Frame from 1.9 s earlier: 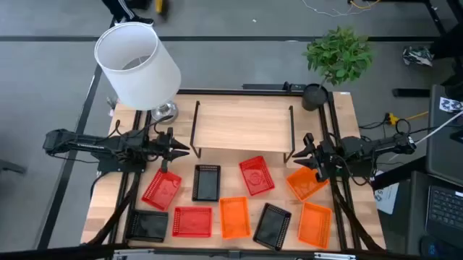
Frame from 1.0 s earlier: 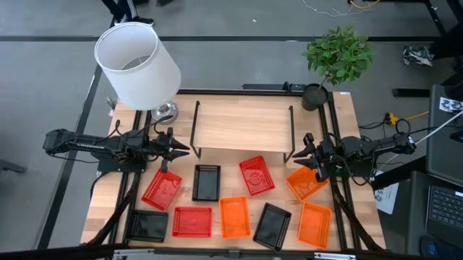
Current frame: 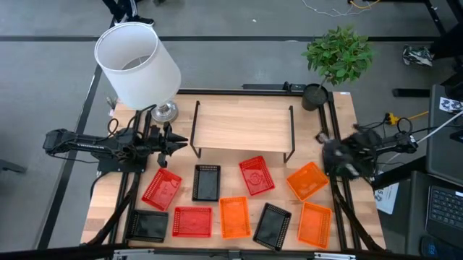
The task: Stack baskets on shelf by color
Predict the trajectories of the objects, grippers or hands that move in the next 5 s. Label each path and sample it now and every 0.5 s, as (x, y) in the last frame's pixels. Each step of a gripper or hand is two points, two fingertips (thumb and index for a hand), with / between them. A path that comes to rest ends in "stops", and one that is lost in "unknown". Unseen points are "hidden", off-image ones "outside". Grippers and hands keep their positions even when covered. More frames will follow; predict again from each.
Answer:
yellow broom: (159, 1) (162, 1) (164, 1) (165, 1) (166, 1) (166, 3) (166, 4) (166, 4) (166, 4) (170, 5) (169, 11)
robot's right gripper: (332, 161)/(329, 156) (306, 149)/(304, 145) (313, 168)/(316, 165) (307, 178)/(310, 175) (304, 173)/(308, 171) (299, 172)/(303, 169) (299, 170)/(302, 168) (295, 175)/(298, 172) (293, 179)/(299, 175) (289, 191)/(297, 186) (291, 190)/(295, 187)

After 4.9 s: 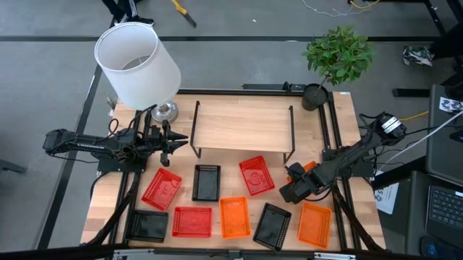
orange plastic basket: (307, 181) (302, 181) (292, 157) (281, 133) (277, 126) stops
yellow broom: (183, 12) (112, 11) (93, 27) (75, 44) (98, 38) (146, 42) (158, 32) (114, 18) (71, 30) (49, 44) (55, 64)
robot's right gripper: (291, 190)/(297, 186) (289, 192)/(289, 192) (282, 202)/(282, 201) (271, 158)/(271, 158) (276, 144)/(276, 144) (275, 144)/(275, 144) (275, 149)/(275, 142) (288, 158)/(290, 150) (308, 190)/(311, 183) (306, 225)/(310, 219) (309, 218)/(313, 212)

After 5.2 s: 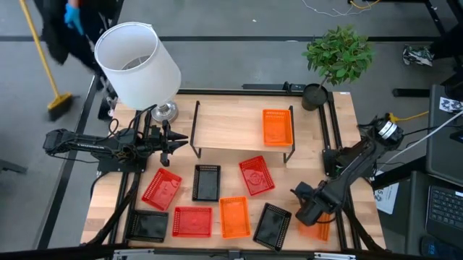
orange plastic basket: (315, 219) (310, 192) (310, 190) (310, 190) (310, 190) (300, 166) (290, 142) (291, 101) (284, 115) (279, 123) (279, 126)
yellow broom: (51, 76) (35, 148) (16, 242) hidden hidden hidden hidden hidden hidden hidden hidden
blue-gloved hand: (70, 26)/(82, 34) (28, 72)/(46, 80) (4, 150)/(17, 156) outside outside outside outside outside outside outside outside
robot's right gripper: (308, 208)/(312, 203) (304, 181)/(308, 176) (299, 208)/(303, 201) (303, 215)/(306, 208) (304, 212)/(308, 205) (313, 209)/(313, 209) (279, 186)/(279, 186) (287, 127)/(287, 127) (288, 137)/(288, 137) (285, 140)/(285, 139) (280, 146)/(280, 139)

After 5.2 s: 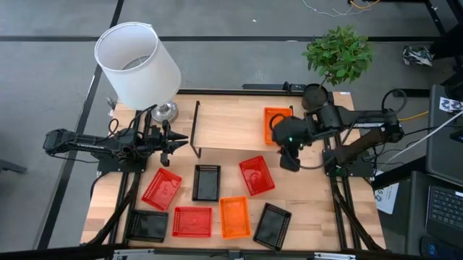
black plastic basket: (272, 226) (272, 226) (272, 226) (272, 226) (280, 219) (287, 212) (295, 204) stops
robot's right gripper: (278, 154)/(279, 148) (281, 180)/(281, 173) (278, 195)/(279, 189) (274, 207)/(275, 202) (276, 210)/(278, 205) (298, 192)/(298, 190) (300, 188)/(301, 185) (284, 217)/(285, 214) (291, 213)/(293, 207) (288, 232)/(290, 225) (289, 241)/(291, 233)

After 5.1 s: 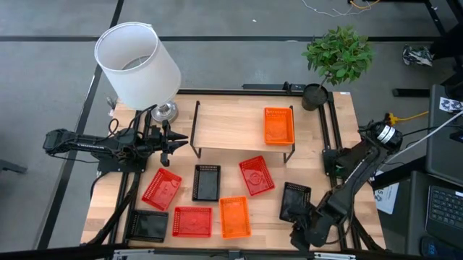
black plastic basket: (295, 203) (295, 203) (295, 203) (301, 201) (284, 208) (248, 156) (242, 123) (245, 120) stops
robot's right gripper: (291, 237)/(293, 229) (296, 228)/(299, 220) (294, 225)/(298, 218) (296, 223)/(297, 221) (288, 235)/(288, 235) (249, 182)/(249, 182) (243, 140)/(243, 140) (249, 142)/(249, 142) (250, 144)/(250, 142) stops

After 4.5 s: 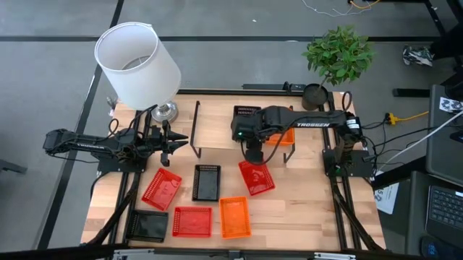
black plastic basket: (206, 183) (206, 183) (206, 183) (206, 183) (214, 185) (220, 188) (221, 188) (221, 188) (221, 188) (223, 188) (218, 188)
orange plastic basket: (234, 217) (234, 217) (234, 217) (234, 217) (241, 220) (248, 223) (248, 224) (248, 224) (249, 224) (252, 227) (252, 227)
robot's left gripper: (188, 137)/(188, 141) (188, 137)/(188, 141) (188, 152)/(187, 155) (183, 169)/(183, 173) (199, 177)/(199, 181) (215, 185)/(216, 189) (180, 179)/(180, 184) (175, 166)/(176, 170) (187, 164)/(187, 169) (185, 170)/(185, 175) (189, 174)/(189, 178)
robot's right gripper: (250, 145)/(251, 138) (251, 147)/(252, 140) (262, 171)/(263, 163) (273, 175)/(276, 170) (276, 175)/(279, 171) (274, 185)/(277, 180) (237, 206)/(238, 201) (221, 208)/(221, 202) (221, 209)/(221, 203) (227, 208)/(228, 203) (223, 207)/(223, 207)

